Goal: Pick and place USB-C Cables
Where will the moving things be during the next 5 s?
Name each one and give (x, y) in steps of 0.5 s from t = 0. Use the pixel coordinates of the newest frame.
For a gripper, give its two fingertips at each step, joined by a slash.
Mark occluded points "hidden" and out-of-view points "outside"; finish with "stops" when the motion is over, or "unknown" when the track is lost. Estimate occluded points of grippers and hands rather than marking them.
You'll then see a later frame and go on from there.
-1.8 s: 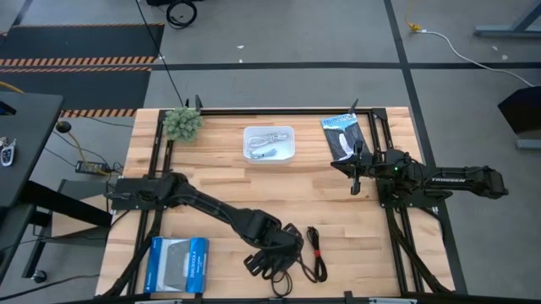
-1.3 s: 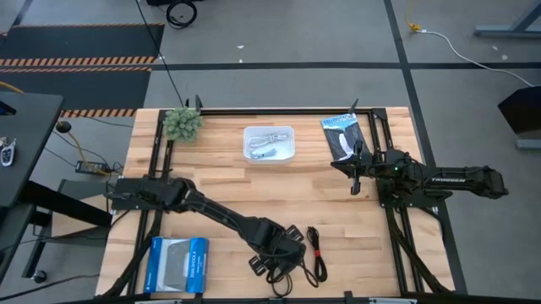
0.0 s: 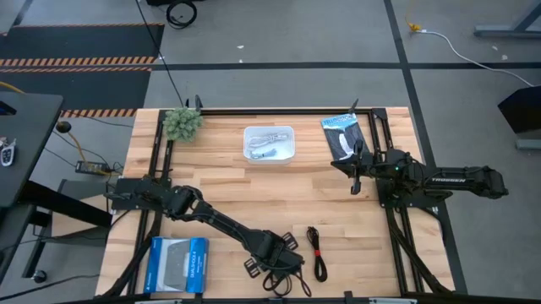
black coiled cable: (278, 274) (279, 273) (286, 266) (303, 230) (304, 180) (298, 153) (278, 142) (267, 129) (276, 102) (278, 62) (271, 43)
robot's left gripper: (279, 256)/(271, 262) (276, 257)/(273, 260) (278, 254)/(277, 255) (290, 222)/(289, 224) (293, 179)/(293, 180) (283, 156)/(284, 157) (262, 150)/(262, 151) (253, 136)/(253, 137) (266, 110)/(267, 112) (273, 73)/(273, 75) (271, 55)/(271, 57)

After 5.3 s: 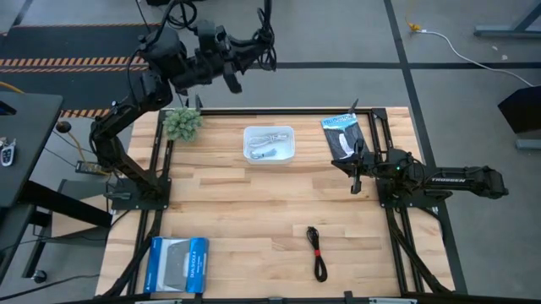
black coiled cable: (265, 34) (265, 45) (282, 63) (295, 89) (284, 118) (271, 139) (265, 145) (268, 142) (273, 146) (274, 148) (278, 147)
robot's left gripper: (266, 42)/(266, 43) (263, 54)/(264, 54) (280, 70)/(280, 71) (292, 93)/(293, 93) (277, 124)/(278, 125) (259, 144)/(259, 145) (257, 142)/(257, 144) (262, 139)/(263, 140) (266, 144)/(266, 146) (268, 145)/(268, 147) (271, 146)/(271, 148)

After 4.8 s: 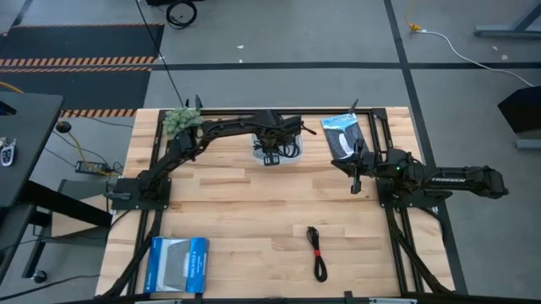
robot's left gripper: (270, 146)/(270, 147) (274, 145)/(275, 146) (274, 148)/(274, 150) (274, 145)/(276, 155) (271, 141)/(274, 154) (284, 143)/(285, 157) (291, 164)/(290, 179) (300, 193)/(292, 207) (324, 212)/(313, 227) (337, 225)/(327, 241) (321, 230)/(311, 244)

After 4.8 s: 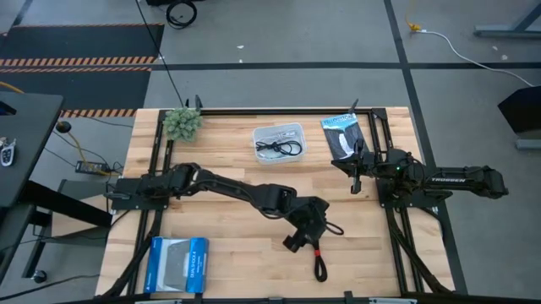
black cable with red tie: (317, 254) (317, 254) (317, 254) (310, 252) (310, 252) (311, 251) (312, 249) (313, 248) (320, 236) (329, 230) (340, 213)
robot's left gripper: (326, 229)/(316, 243) (333, 231)/(326, 245) (329, 237)/(323, 247) (308, 235)/(303, 243) (313, 238)/(308, 246) (314, 241)/(304, 252) (311, 233)/(304, 241) (307, 236)/(305, 237) (313, 227)/(312, 229) (319, 219)/(319, 221) (328, 203)/(327, 205)

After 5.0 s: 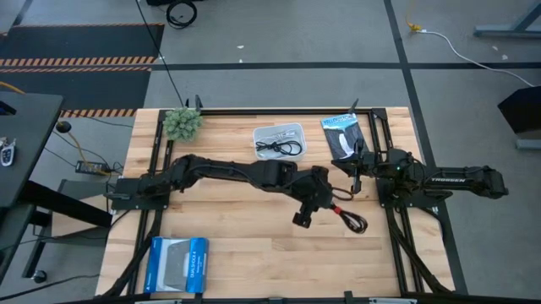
black cable with red tie: (340, 213) (335, 181) (330, 149) (315, 130) (296, 125) (285, 139) (280, 144) (281, 141) (281, 143) stops
robot's left gripper: (328, 203)/(327, 205) (326, 183)/(326, 185) (315, 145)/(315, 147) (304, 123)/(304, 125) (283, 126)/(284, 128) (273, 140)/(274, 141) (268, 148)/(269, 149) (272, 144)/(273, 145) (273, 145)/(274, 147) (272, 151)/(273, 152) (272, 151)/(273, 152)

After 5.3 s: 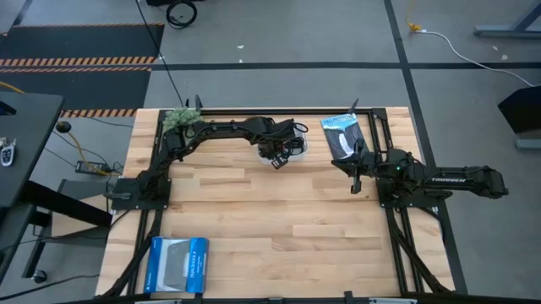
robot's left gripper: (272, 151)/(273, 152) (271, 150)/(275, 157) (274, 148)/(279, 157) (282, 137)/(288, 146) (283, 140)/(288, 147) (278, 141)/(282, 146) (275, 127)/(277, 130) (259, 106)/(259, 107) (227, 81)/(227, 82) (191, 77)/(191, 79) (227, 115)/(227, 117)

